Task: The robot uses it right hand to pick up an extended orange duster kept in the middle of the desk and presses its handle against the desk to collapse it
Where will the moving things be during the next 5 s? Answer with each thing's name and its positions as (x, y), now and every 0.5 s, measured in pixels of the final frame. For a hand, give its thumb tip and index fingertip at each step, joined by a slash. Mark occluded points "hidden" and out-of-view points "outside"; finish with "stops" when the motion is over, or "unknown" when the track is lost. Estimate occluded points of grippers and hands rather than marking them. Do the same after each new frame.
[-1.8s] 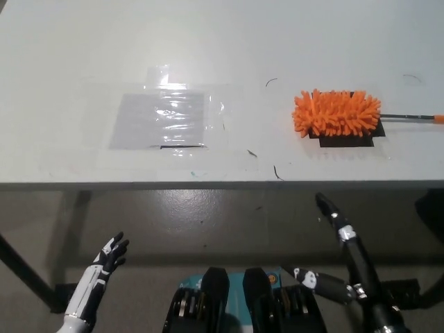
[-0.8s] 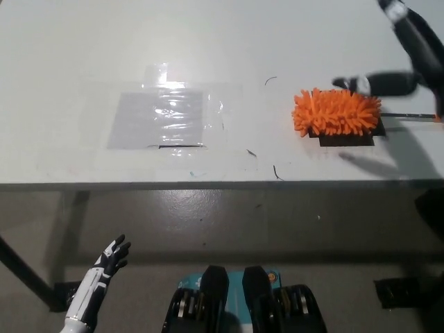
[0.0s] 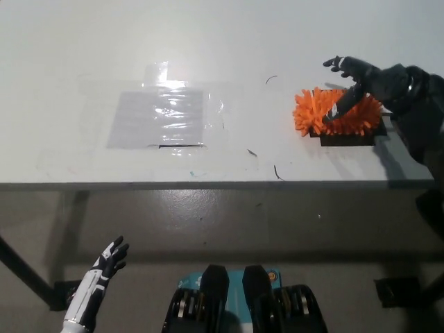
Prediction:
orange duster with telescopic handle: (355, 114) (355, 116) (356, 118) (357, 118) (359, 109) (361, 96) hidden (330, 3) (295, 14) (304, 23) (310, 32)
left robot hand: (121, 237)/(128, 245) (121, 237)/(127, 245) (119, 235)/(126, 244) (117, 231)/(124, 239) (117, 226)/(124, 234) (116, 224)/(123, 233) (116, 225)/(123, 233) (114, 232)/(121, 239) (114, 234)/(121, 241) (115, 232)/(122, 240) (116, 231)/(123, 239)
right robot hand: (324, 121)/(324, 65) (318, 135)/(317, 82) (313, 145)/(315, 94) (314, 139)/(324, 94) (322, 121)/(335, 85) (329, 105)/(341, 74) outside outside outside outside (296, 0)/(331, 0)

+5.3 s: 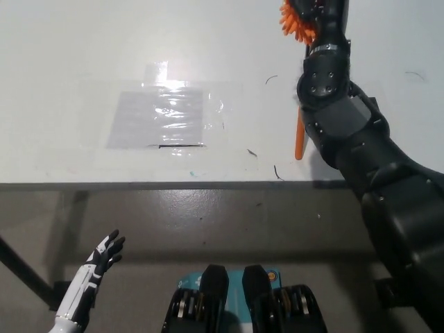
orange duster with telescopic handle: (310, 36) (309, 54) (333, 78) (347, 56) (333, 13) (319, 3) (323, 83) (316, 89) stops
left robot hand: (117, 230)/(124, 239) (117, 229)/(124, 237) (113, 227)/(120, 235) (111, 228)/(118, 235) (109, 229)/(116, 237) (109, 229)/(116, 237) (109, 230)/(116, 237) (108, 230)/(115, 237) (108, 231)/(115, 238) (109, 234)/(116, 241) (111, 237)/(118, 244)
right robot hand: (292, 0)/(333, 0) (289, 27)/(335, 21) (316, 63)/(354, 66) (327, 43)/(363, 44) (305, 8)/(335, 0) (289, 14)/(298, 0) (309, 98)/(316, 47) (302, 93)/(308, 52) (266, 46)/(288, 11) (268, 112)/(289, 65) (270, 233)/(285, 162)

